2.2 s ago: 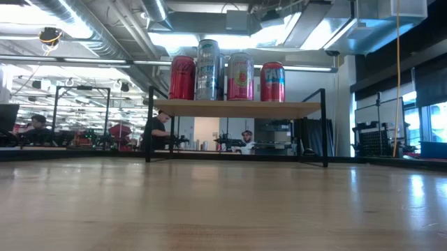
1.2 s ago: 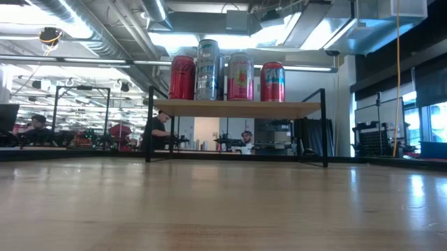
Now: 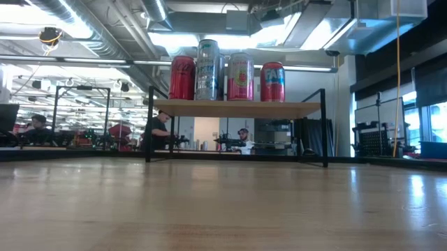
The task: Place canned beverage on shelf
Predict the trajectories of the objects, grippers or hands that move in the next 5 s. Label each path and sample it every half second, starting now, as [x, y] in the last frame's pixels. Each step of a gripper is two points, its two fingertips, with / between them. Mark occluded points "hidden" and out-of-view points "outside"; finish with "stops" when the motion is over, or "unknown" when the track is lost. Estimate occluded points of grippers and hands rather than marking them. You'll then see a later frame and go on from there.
red strawberry Fanta can: hidden [264, 18] [316, 95] [321, 115] [324, 127] [323, 127] [324, 127] [324, 126] [330, 126] [317, 93] [290, 38]
robot's left gripper: outside [279, 14]/outside [329, 91]/[350, 76] [338, 125]/[361, 116] [337, 124]/[365, 111] [323, 84]/[347, 63] [259, 97]/[270, 89] [266, 124]/[282, 120] [283, 115]/[301, 103] [238, 69]/[247, 54] [183, 10]/outside
robot's right gripper: outside [348, 3]/[333, 42] [399, 23]/[371, 72] [397, 31]/[370, 77] [401, 30]/[372, 77] [399, 32]/[370, 77] [365, 82]/[350, 107] [327, 113]/[325, 126] [308, 124]/[313, 130] [311, 115]/[315, 121] [273, 28]/[286, 38]

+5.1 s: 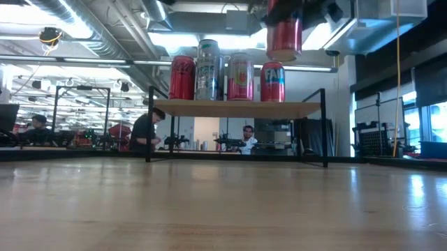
red strawberry Fanta can: [285, 27] [281, 43] [278, 60] [275, 77] stops
robot's left gripper: [174, 6]/outside outside outside outside outside outside [136, 7]/outside [118, 6]/[117, 4] outside outside [83, 16]/[82, 15]
robot's right gripper: [269, 25]/[283, 34] [267, 58]/[285, 63] [262, 78]/[280, 81] [260, 83]/[282, 85] [258, 69]/[282, 71] [260, 17]/[279, 26] outside outside [308, 10]/[307, 14] [348, 34]/[346, 37] [362, 34]/[359, 37]

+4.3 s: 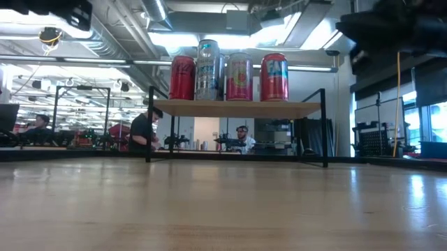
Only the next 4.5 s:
robot's left gripper: outside [90, 12]/[89, 11] [87, 23]/[86, 22] [91, 35]/[90, 34] stops
robot's right gripper: [337, 21]/[334, 25] [356, 37]/[354, 40] [361, 36]/[358, 39] [370, 59]/[367, 62] [366, 59]/[363, 62] stops

